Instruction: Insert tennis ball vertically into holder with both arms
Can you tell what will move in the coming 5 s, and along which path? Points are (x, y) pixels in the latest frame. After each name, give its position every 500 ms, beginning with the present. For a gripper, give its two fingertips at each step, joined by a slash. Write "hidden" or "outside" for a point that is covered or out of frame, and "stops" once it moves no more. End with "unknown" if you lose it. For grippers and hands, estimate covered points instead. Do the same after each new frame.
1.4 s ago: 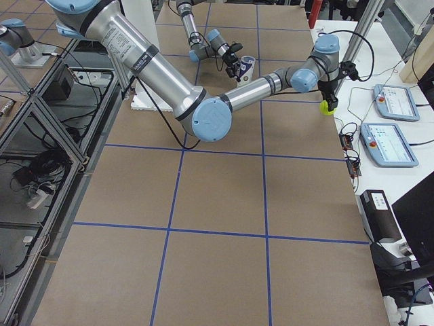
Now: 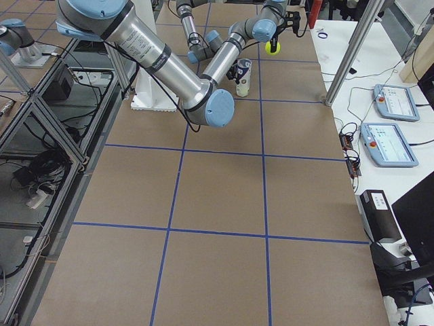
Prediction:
yellow tennis ball: (273, 48) (264, 50) (256, 52) (248, 55) (245, 60) hidden hidden hidden hidden hidden hidden
robot's left gripper: (249, 78)/(239, 84) (249, 78)/(239, 84) (249, 78)/(239, 84) (249, 78)/(239, 84) (249, 78)/(239, 84) (249, 77)/(239, 83) (248, 76)/(238, 82) (244, 70)/(235, 76) (235, 71)/(225, 75) (229, 55)/(218, 60) (252, 35)/(243, 41)
robot's right gripper: (273, 42)/(273, 52) (260, 44)/(260, 54) (253, 48)/(253, 57) (247, 48)/(247, 58) (246, 48)/(246, 61) (245, 44)/(245, 59) (245, 46)/(245, 60) (246, 46)/(246, 61) (248, 46)/(248, 60) (260, 53)/(259, 69) (268, 88)/(269, 104)

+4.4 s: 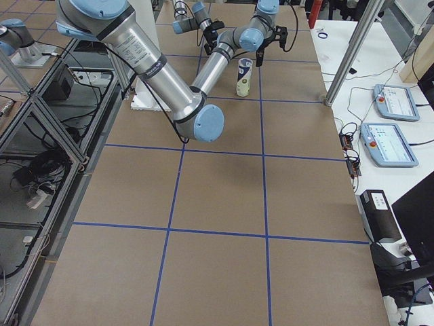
robot's left gripper: (228, 57)/(217, 61) (249, 37)/(240, 43) (266, 30)/(262, 37) (274, 22)/(270, 30) (275, 0)/(272, 7) outside/(267, 4) outside/(262, 5) outside outside outside outside
robot's right gripper: (258, 51)/(258, 66) (267, 83)/(268, 100) (266, 127)/(271, 144) (262, 157)/(269, 176) (256, 174)/(263, 193) (258, 182)/(263, 202) (258, 186)/(260, 208) (254, 188)/(255, 211) (244, 192)/(243, 215) (240, 195)/(238, 219) (233, 203)/(232, 227)

